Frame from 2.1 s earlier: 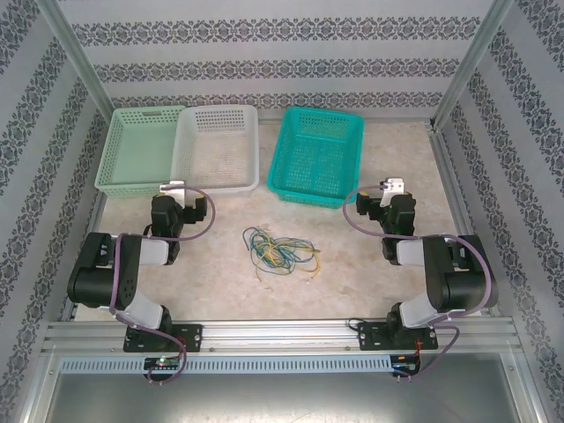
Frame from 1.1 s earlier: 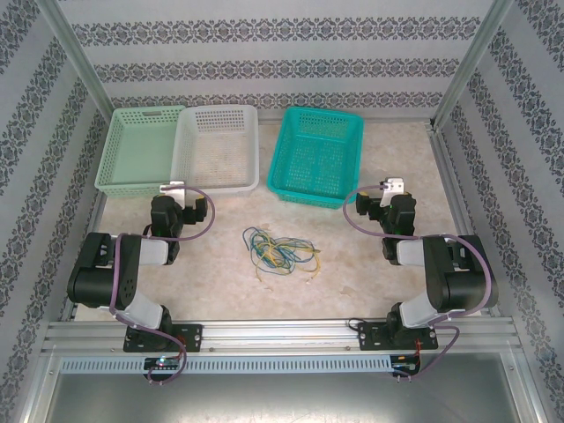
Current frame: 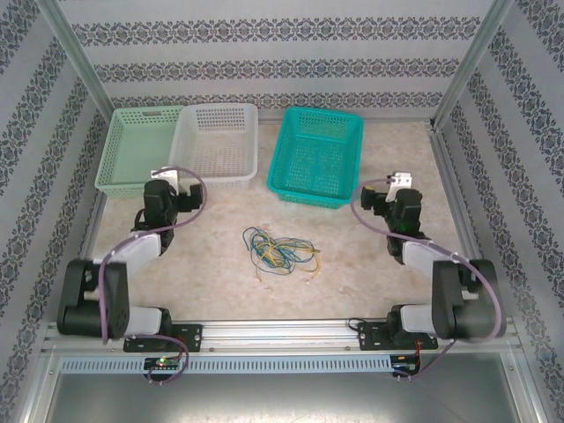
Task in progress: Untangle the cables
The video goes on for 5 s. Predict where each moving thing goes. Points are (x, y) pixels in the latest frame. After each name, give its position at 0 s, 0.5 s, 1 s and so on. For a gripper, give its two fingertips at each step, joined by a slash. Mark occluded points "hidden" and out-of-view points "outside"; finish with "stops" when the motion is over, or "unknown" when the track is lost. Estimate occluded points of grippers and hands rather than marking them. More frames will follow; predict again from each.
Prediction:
light green basket: (141, 151) (141, 151) (141, 151) (143, 151) (152, 154) (162, 157) (176, 165) stops
white basket: (215, 145) (217, 146) (217, 146) (218, 146) (226, 146) (237, 148) (256, 155) stops
teal basket: (316, 157) (316, 157) (318, 157) (327, 159) (348, 159) (366, 159) stops
yellow cable: (293, 256) (293, 256) (293, 256) (293, 256) (293, 256) (293, 256) (293, 256) (293, 256) (293, 255) (293, 252) (293, 240)
yellow cable: (270, 254) (270, 254) (270, 254) (270, 254) (270, 254) (270, 254) (270, 254) (270, 254) (270, 254) (272, 249) (278, 232)
blue cable: (276, 251) (276, 251) (276, 251) (276, 251) (276, 251) (276, 251) (276, 251) (276, 251) (276, 251) (277, 247) (286, 236)
green cable: (279, 250) (279, 250) (279, 250) (279, 250) (279, 250) (279, 250) (279, 250) (279, 250) (279, 250) (280, 246) (284, 233)
robot's left gripper: (164, 187)/(195, 186) (151, 188)/(183, 181) (161, 157)/(192, 151) (169, 169)/(195, 163) (180, 174)/(195, 171) (205, 179)/(215, 178) (219, 188)/(229, 188) (206, 176)/(235, 175) (210, 184)/(238, 179) (205, 182)/(233, 176) (212, 185)/(238, 180)
robot's right gripper: (369, 188)/(400, 189) (375, 187)/(402, 193) (349, 176)/(369, 181) (371, 178)/(375, 179) (392, 177)/(417, 182) (346, 184)/(371, 182) (321, 237)/(340, 232) (312, 260)/(330, 249) (305, 253)/(316, 243) (311, 250)/(313, 248) (312, 240)/(312, 240)

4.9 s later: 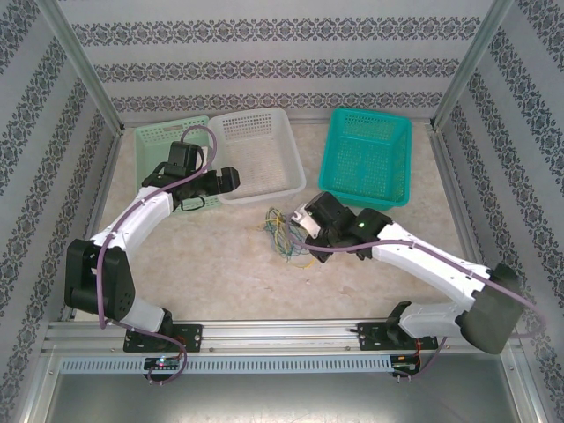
yellow cable: (293, 240) (291, 241) (289, 240) (288, 239) (288, 237) (295, 232) (303, 227) (304, 219) (295, 232) (298, 234) (300, 236)
yellow cable: (279, 232) (275, 234) (270, 237) (270, 235) (273, 235) (272, 240) (264, 243) (250, 238) (245, 252) stops
blue cable: (286, 235) (283, 238) (282, 239) (281, 237) (282, 238) (279, 239) (273, 238) (262, 234) (259, 242) stops
green cable: (285, 233) (281, 236) (278, 237) (278, 235) (280, 234) (282, 232) (282, 228) (277, 223) (272, 233) stops
robot's left gripper: (208, 185)/(235, 180) (244, 205)/(265, 209) (252, 220)/(270, 227) (255, 216)/(273, 224) (259, 234)/(278, 239) (264, 237)/(264, 237) (244, 237)/(245, 237) (220, 238)/(221, 238) (214, 238)/(231, 241) (221, 220)/(243, 225) (241, 218)/(262, 226)
robot's right gripper: (312, 241)/(313, 240) (310, 245)/(311, 244) (303, 240)/(303, 239) (302, 240)/(302, 239) (296, 239)/(297, 239) (309, 240)/(310, 239) (325, 238)/(325, 238) (337, 232)/(337, 232) (321, 243)/(323, 243) (316, 243)/(316, 243) (334, 237)/(348, 237)

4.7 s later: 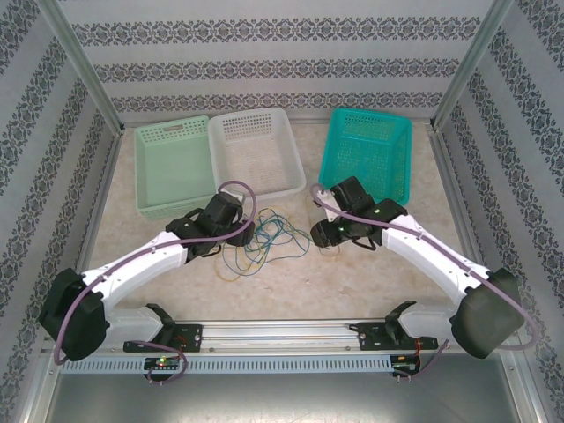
yellow cable: (299, 234) (301, 237) (304, 240) (310, 226) (316, 205) (314, 205) (310, 210) (311, 206) (324, 194) (327, 190) (327, 185)
robot's left gripper: (227, 222)/(248, 228) (244, 218)/(265, 225) (244, 217)/(265, 225) (247, 219)/(268, 227) (251, 209)/(272, 217) (273, 211)/(291, 219) (281, 222)/(297, 230) (291, 235)/(307, 246) (287, 237)/(287, 237) (273, 229)/(277, 231) (264, 223)/(291, 236)
robot's right gripper: (316, 236)/(326, 232) (332, 242)/(347, 244) (333, 259)/(341, 260) (347, 219)/(347, 219) (361, 207)/(361, 207) (360, 201)/(360, 201) (362, 197)/(362, 197) (359, 196)/(359, 196) (379, 197)/(380, 197) (386, 202)/(386, 202) (370, 193)/(370, 193)

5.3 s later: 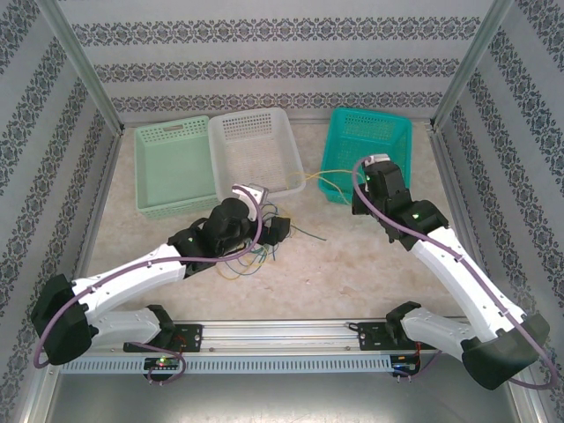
yellow cable: (328, 181) (316, 164) (303, 160) (302, 159) (350, 151) (334, 144) (320, 141) (354, 134) (348, 134) (341, 135) (331, 139)
robot's left gripper: (257, 207)/(287, 219) (281, 190)/(307, 194) (292, 176)/(313, 177) (295, 167)/(305, 166) (296, 161)/(299, 161) (308, 150)/(324, 153) (316, 154)/(330, 160) (328, 169)/(328, 169) (321, 159)/(341, 176) (317, 144)/(339, 157) (334, 150)/(335, 150)
robot's right gripper: (365, 189)/(365, 189) (345, 176)/(346, 176) (333, 173)/(333, 173) (330, 175)/(330, 175) (359, 173)/(359, 173) (345, 163)/(345, 163) (335, 162)/(335, 163) (350, 163)/(350, 163) (347, 163)/(347, 163) (339, 167)/(339, 167) (333, 167)/(333, 167)

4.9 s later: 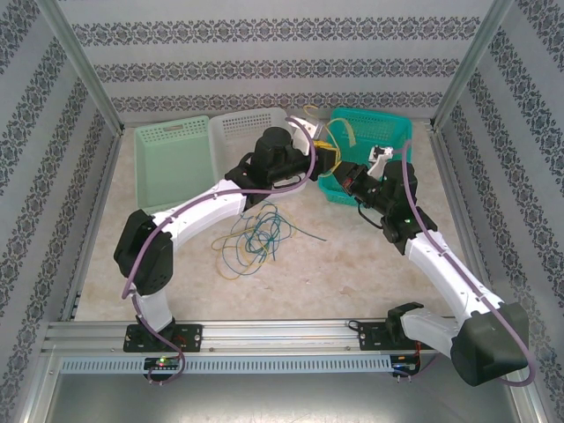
yellow cable: (333, 137) (324, 148) (360, 133) (343, 141) (320, 165) (318, 170) (320, 168) (321, 165) (318, 160) (322, 150) (342, 143)
robot's left gripper: (331, 148)/(337, 151) (324, 170)/(324, 170) (307, 146)/(312, 148) (284, 139)/(311, 154) (231, 116)/(246, 111) (291, 159)/(300, 157) (283, 162)/(294, 162) (283, 167)/(292, 165) (291, 169)/(299, 168) (304, 178)/(307, 178) (297, 179)/(298, 179)
robot's right gripper: (332, 167)/(332, 167) (330, 170)/(330, 170) (345, 158)/(345, 158) (357, 152)/(357, 152) (350, 164)/(350, 164) (345, 158)/(345, 158) (348, 155)/(348, 155) (353, 153)/(353, 153) (350, 150)/(350, 150) (348, 143)/(348, 143) (366, 143)/(366, 143)

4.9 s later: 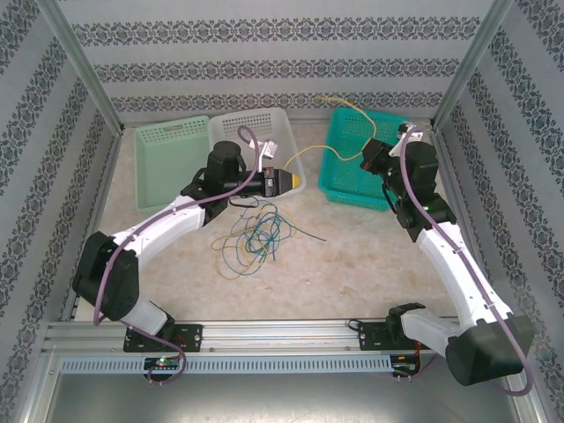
yellow cable: (339, 144) (351, 143) (362, 141) (370, 132) (365, 139) (364, 156) (375, 168) stops
robot's left gripper: (299, 181)/(300, 181) (300, 186)/(300, 186) (295, 218)/(295, 218) (287, 207)/(304, 216) (267, 201)/(289, 211) (249, 203)/(273, 211) (238, 205)/(264, 213) (225, 214)/(249, 218) (227, 219)/(248, 221) (224, 218)/(244, 220) (221, 220)/(241, 221)
robot's right gripper: (368, 142)/(368, 142) (363, 146)/(363, 146) (379, 147)/(379, 147) (400, 125)/(400, 125) (392, 138)/(392, 138) (384, 150)/(384, 150) (374, 144)/(393, 152) (329, 145)/(344, 147) (282, 203)/(294, 200) (272, 208)/(278, 206) (275, 215)/(286, 211)

